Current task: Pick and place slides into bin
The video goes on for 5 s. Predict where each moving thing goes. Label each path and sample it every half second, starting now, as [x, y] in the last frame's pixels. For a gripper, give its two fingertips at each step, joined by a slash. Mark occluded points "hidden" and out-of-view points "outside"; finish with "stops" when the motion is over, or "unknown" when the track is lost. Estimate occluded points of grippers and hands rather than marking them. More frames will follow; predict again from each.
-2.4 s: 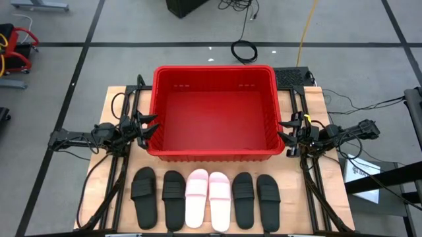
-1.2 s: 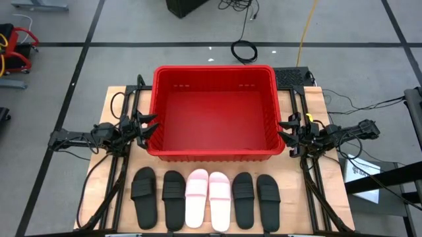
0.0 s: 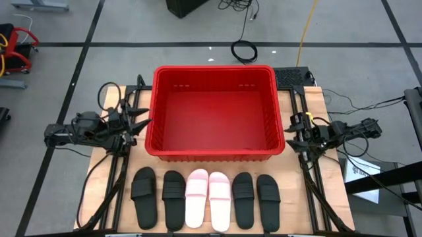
robot's left gripper: [150, 110]/[152, 120] [164, 119]/[164, 132] [170, 140]/[170, 154] [168, 163]/[168, 177] [166, 183]/[163, 198] [153, 188]/[150, 201] [156, 208]/[153, 221] [152, 207]/[150, 219] [145, 198]/[143, 209] [143, 191]/[141, 201] [141, 184]/[139, 194]
robot's right gripper: [288, 140]/[286, 131] [283, 141]/[281, 132] [276, 143]/[275, 133] [276, 142]/[275, 133] [271, 141]/[270, 131] [270, 141]/[269, 131] [268, 140]/[267, 131] stops

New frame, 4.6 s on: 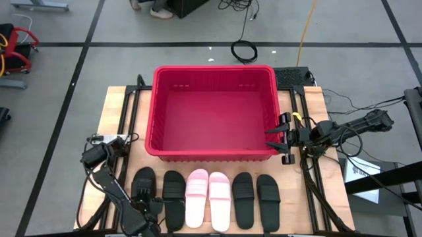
black slide sandal: [144, 197] [145, 197] [146, 195] [147, 192] [147, 193] [145, 198] [149, 202] [156, 203] [165, 198] [175, 182] [181, 149]
robot's left gripper: [143, 190]/[141, 199] [141, 183]/[139, 192] [146, 180]/[145, 189] [146, 183]/[145, 186] [144, 185]/[144, 185] [143, 186]/[143, 186] [146, 189]/[146, 189] [155, 193]/[155, 193] [166, 187]/[166, 187] [174, 175]/[174, 175] [178, 140]/[178, 140]

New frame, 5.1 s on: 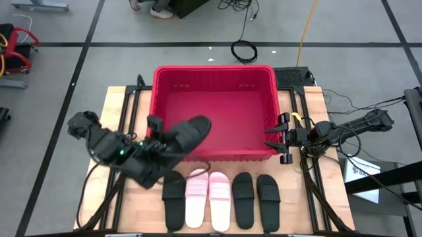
black slide sandal: [182, 142] [182, 115] [179, 102] [179, 100] [178, 103] [177, 106] [178, 108] [177, 109] stops
robot's left gripper: [178, 132]/[178, 132] [179, 102]/[179, 102] [175, 91]/[175, 91] [175, 88]/[175, 88] [173, 94]/[173, 94] [175, 96]/[175, 96] [176, 98]/[176, 98] [173, 100]/[173, 100] stops
robot's right gripper: [265, 141]/[264, 132] [262, 128]/[264, 119] [266, 115]/[270, 108] [267, 112]/[272, 106] [268, 106]/[274, 100] stops

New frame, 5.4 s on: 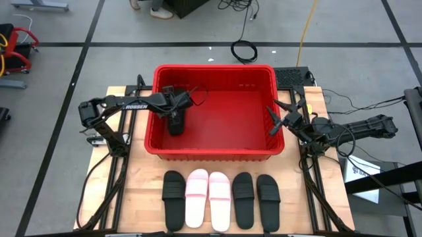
robot's left gripper: [173, 99]/[175, 106] [175, 101]/[176, 109] [176, 103]/[178, 111] [180, 102]/[181, 111] [177, 93]/[179, 102] [178, 99]/[180, 108] [180, 117]/[183, 127] [184, 146]/[185, 156] [186, 171]/[187, 182] [180, 189]/[180, 199] [176, 198]/[176, 208]
robot's right gripper: [267, 105]/[273, 99] [267, 106]/[273, 100] [267, 106]/[273, 100] [267, 106]/[273, 100] [267, 106]/[273, 100] [266, 106]/[272, 100] [266, 106]/[272, 101] [266, 107]/[271, 101] [262, 112]/[267, 106] stops

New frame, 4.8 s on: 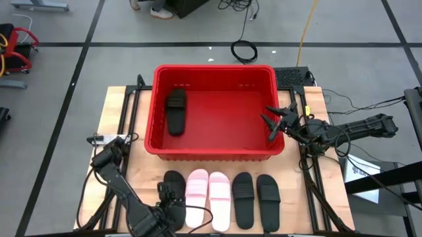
robot's left gripper: [177, 195]/[177, 205] [175, 200]/[175, 209] [170, 194]/[170, 203] [172, 190]/[173, 199] [170, 184]/[171, 192] [171, 185]/[171, 189] [171, 187]/[171, 187] [171, 187]/[171, 188] [169, 189]/[169, 189] [170, 185]/[170, 185] [172, 174]/[173, 175]

